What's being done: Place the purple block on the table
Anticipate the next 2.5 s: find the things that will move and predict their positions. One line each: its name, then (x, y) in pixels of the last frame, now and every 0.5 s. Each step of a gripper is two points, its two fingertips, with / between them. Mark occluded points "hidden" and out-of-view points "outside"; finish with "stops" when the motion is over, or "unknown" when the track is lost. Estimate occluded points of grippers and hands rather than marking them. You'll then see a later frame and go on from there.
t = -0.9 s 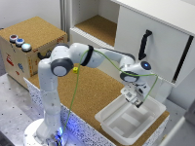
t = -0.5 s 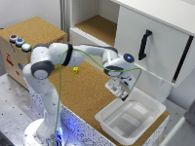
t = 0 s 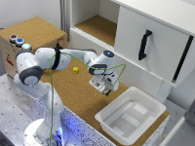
gripper: (107, 88)/(103, 86) (107, 93)/(104, 91) (108, 97)/(105, 95) (112, 94)/(105, 91) (114, 91)/(105, 86) (115, 90)/(106, 85)

